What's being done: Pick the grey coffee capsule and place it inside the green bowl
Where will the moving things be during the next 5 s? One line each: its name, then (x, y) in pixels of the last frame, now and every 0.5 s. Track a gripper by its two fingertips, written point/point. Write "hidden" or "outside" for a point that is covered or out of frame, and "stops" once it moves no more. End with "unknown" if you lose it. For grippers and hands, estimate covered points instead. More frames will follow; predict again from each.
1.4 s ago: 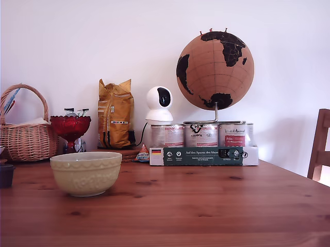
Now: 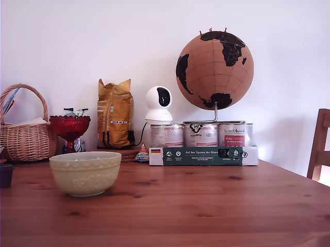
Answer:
grey coffee capsule: (3, 176) (3, 176) (3, 176) (3, 176) (3, 177) (30, 132) hidden hidden hidden hidden hidden
gripper: outside outside/(3, 141) outside/(0, 171) outside/(18, 167) (3, 174)/(19, 172) (25, 151)/(37, 147) (83, 106)/(92, 102) (89, 130)/(99, 129) (89, 125)/(106, 124) (53, 76)/(61, 75) (24, 67)/(24, 67)

